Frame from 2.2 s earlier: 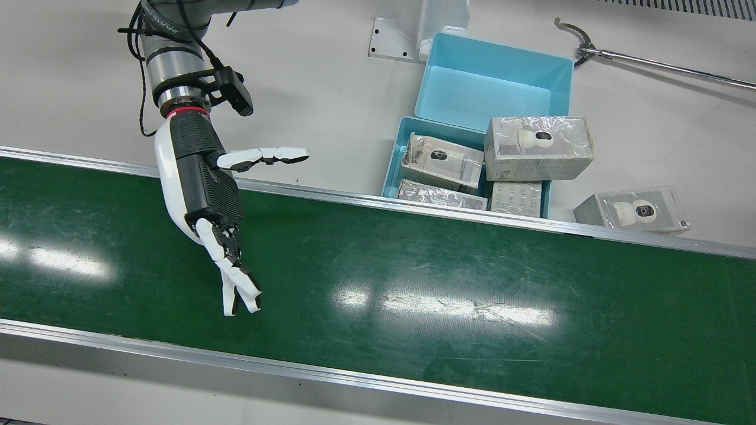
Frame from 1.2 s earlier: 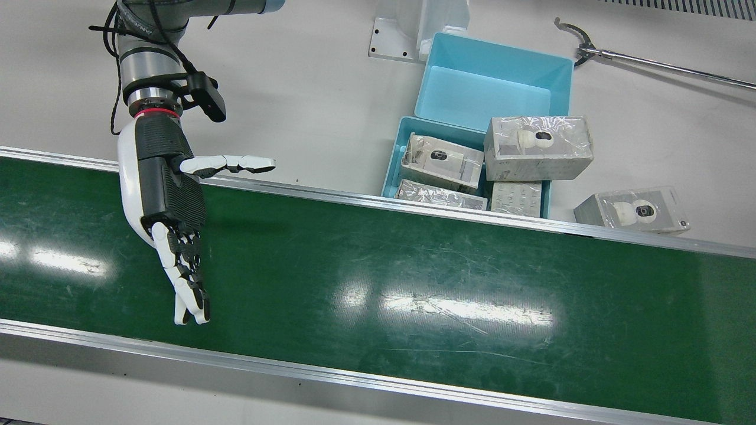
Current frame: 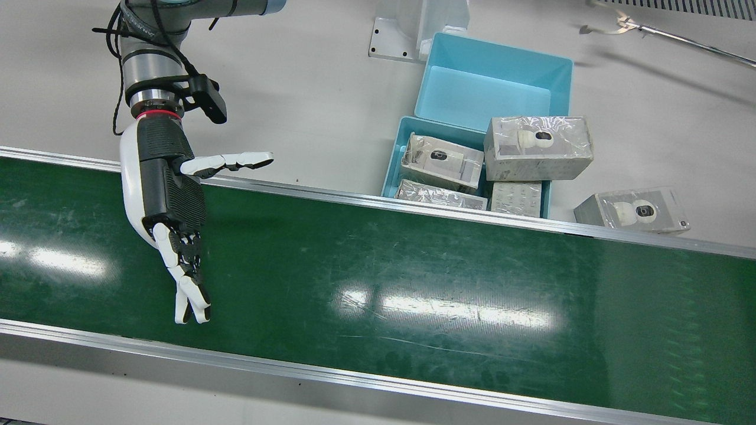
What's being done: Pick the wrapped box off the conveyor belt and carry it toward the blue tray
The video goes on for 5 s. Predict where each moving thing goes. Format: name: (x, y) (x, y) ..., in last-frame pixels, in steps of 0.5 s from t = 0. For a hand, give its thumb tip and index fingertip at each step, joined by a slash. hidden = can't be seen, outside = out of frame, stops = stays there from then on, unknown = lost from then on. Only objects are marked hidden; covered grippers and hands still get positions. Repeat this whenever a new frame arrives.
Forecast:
plastic-wrapped white box: (539, 149) (569, 142) (613, 161) (711, 285) (740, 330) (723, 322) (706, 315) (672, 309) (638, 302) (591, 296) (548, 291)
metal reacher tool: (661, 34) (666, 87) (677, 135) (712, 164) hidden hidden hidden hidden (626, 139) (612, 151) (600, 161)
five-fingered robot hand: (273, 157)/(209, 307) (277, 159)/(217, 307) (280, 160)/(223, 307) (278, 160)/(222, 309) (277, 158)/(222, 310) (276, 155)/(221, 310) (275, 152)/(221, 311) (280, 158)/(229, 307) (285, 163)/(237, 303) (282, 171)/(234, 307) (279, 177)/(230, 309)

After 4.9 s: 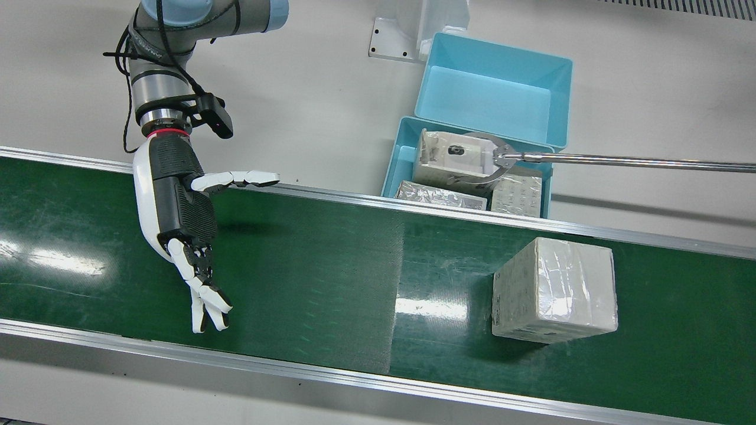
plastic-wrapped white box: (554, 292) (524, 287) (494, 282) (449, 276) (404, 269) (360, 263) (315, 257) (270, 251) (239, 238) (331, 200) (424, 162)
plastic-wrapped white box: (441, 199) (441, 199) (441, 199) (441, 199) (441, 199) (442, 196) (444, 191) (446, 185) (438, 184) stops
metal reacher tool: (600, 161) hidden hidden hidden (585, 194) (585, 187) (585, 177) (585, 166) (597, 162) (599, 172) (600, 182)
five-fingered robot hand: (280, 178)/(230, 309) (276, 170)/(229, 309) (273, 162)/(228, 309) (270, 170)/(220, 314) (268, 178)/(211, 318) (269, 184)/(210, 320) (271, 187)/(214, 321) (274, 190)/(217, 322) (242, 196)/(254, 287) (317, 167)/(344, 248) (392, 138)/(434, 208)

